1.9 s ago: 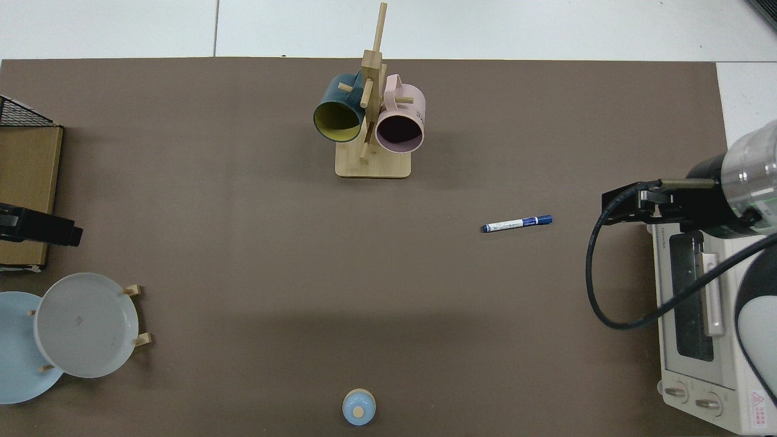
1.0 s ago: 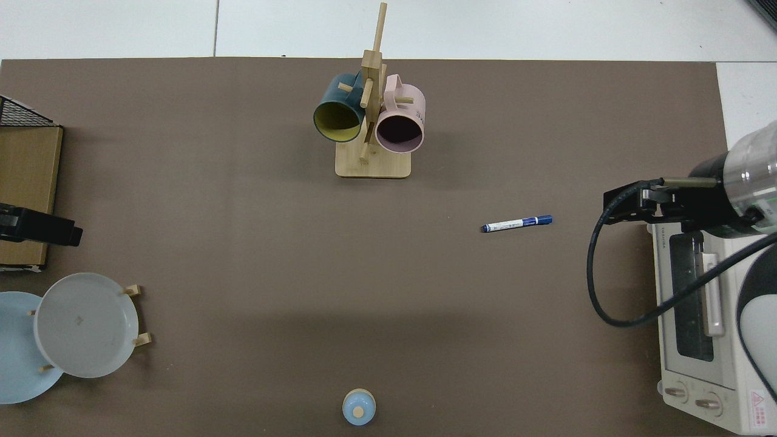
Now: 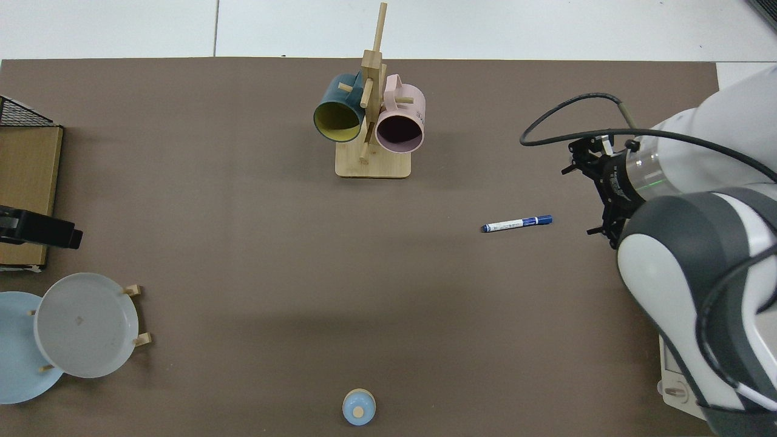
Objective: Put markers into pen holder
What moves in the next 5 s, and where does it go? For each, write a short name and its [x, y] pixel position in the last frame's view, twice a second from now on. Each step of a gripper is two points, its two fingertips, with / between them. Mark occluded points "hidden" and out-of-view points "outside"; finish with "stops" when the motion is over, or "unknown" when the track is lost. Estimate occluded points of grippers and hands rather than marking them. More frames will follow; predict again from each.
blue and white marker: [517, 223] [517, 223] [517, 223] [517, 223] [517, 223] [517, 223] [518, 223] [533, 226] [526, 249] [468, 288] [384, 302]
robot's left gripper: [72, 240]/[3, 231] [70, 244]/[1, 235] [70, 247]/[1, 238] [73, 250]/[4, 240] [75, 252]/[5, 242] [76, 253]/[6, 243] [73, 253]/[3, 243] [79, 256]/[10, 245] [89, 257]/[19, 244] [114, 266]/[50, 240] [131, 287]/[108, 230]
robot's right gripper: [589, 228]/[566, 174] [537, 219]/[529, 173] [517, 238]/[507, 196] [540, 236]/[527, 196] [531, 241]/[518, 202] [525, 231]/[520, 215] [524, 225]/[522, 219] [543, 228]/[540, 220] [549, 247]/[545, 237] [473, 297]/[469, 287] [394, 317]/[390, 306]

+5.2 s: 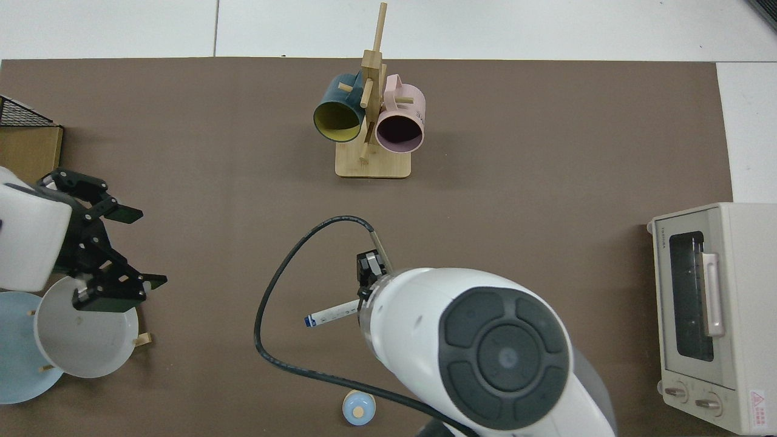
blue and white marker: [354, 307] [332, 288] [317, 269] [302, 265] [296, 267] [293, 268] [294, 268] [296, 267] [300, 269] stops
robot's left gripper: [156, 280]/[134, 220] [247, 315]/[230, 252] [279, 303]/[266, 261] [284, 293]/[274, 262] [301, 292]/[291, 262] [304, 292]/[296, 263] [304, 290]/[297, 265] [306, 291]/[298, 267] [306, 290]/[297, 269] stops
robot's right gripper: [374, 307]/[371, 296] [346, 286]/[344, 275] [334, 270]/[332, 259] [322, 268]/[320, 257] [319, 271]/[318, 260] [320, 272]/[318, 261] [321, 274]/[319, 263] [322, 276]/[319, 265] [326, 278]/[323, 267] [326, 279]/[323, 268] [333, 286]/[325, 258]

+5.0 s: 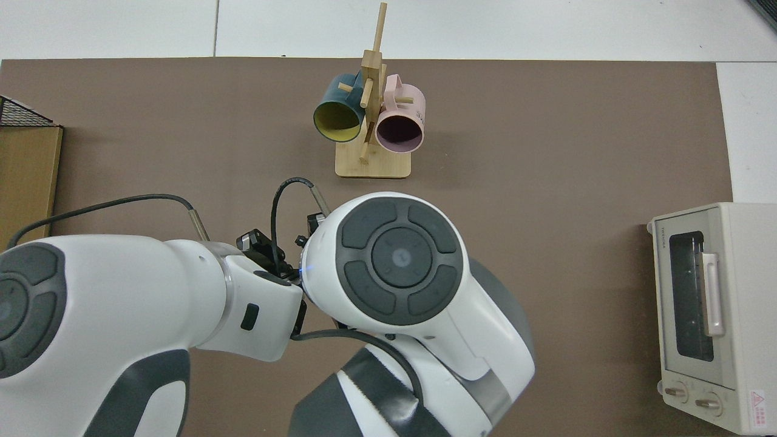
blue and white marker: [303, 272] [296, 272] [279, 268] [249, 266] [184, 255] [91, 237] hidden hidden hidden hidden hidden
robot's left gripper: [304, 286]/[299, 274] [293, 281]/[288, 270] [273, 278]/[267, 267] [236, 279]/[230, 268] [175, 274]/[168, 263] [75, 263]/[65, 251] outside outside stops
robot's right gripper: [333, 286]/[325, 258] [423, 282]/[388, 223] [554, 245]/[490, 216] [596, 249]/[524, 249] [656, 242]/[584, 248] [668, 239]/[596, 244] [675, 238]/[602, 241] [681, 237]/[608, 237] [680, 234]/[606, 232] [675, 235]/[601, 232] [667, 236]/[595, 234]

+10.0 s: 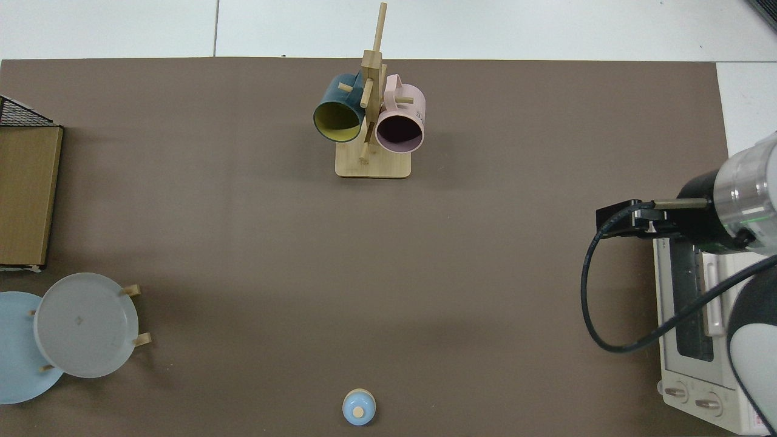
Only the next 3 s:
robot's left gripper: outside outside [6, 256]/outside [52, 244]/outside [59, 234]/outside [58, 226]/outside [60, 233]/outside

